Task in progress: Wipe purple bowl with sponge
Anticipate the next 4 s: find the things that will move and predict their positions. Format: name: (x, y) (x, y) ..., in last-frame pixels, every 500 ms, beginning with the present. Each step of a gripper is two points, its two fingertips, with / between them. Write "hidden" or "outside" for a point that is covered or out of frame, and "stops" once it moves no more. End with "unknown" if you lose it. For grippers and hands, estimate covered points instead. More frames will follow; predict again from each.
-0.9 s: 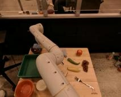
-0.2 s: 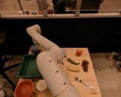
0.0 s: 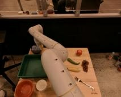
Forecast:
blue sponge: (36, 49) (40, 47) (39, 46) (39, 47) (39, 48) (39, 49) stops
robot's right gripper: (40, 49)/(40, 48) (44, 48)/(44, 48) (43, 47)/(42, 47) (41, 48)/(41, 47) (42, 49)/(42, 49) (43, 49)/(43, 48) (43, 49)/(43, 48) (40, 49)/(40, 49) (42, 49)/(42, 49)

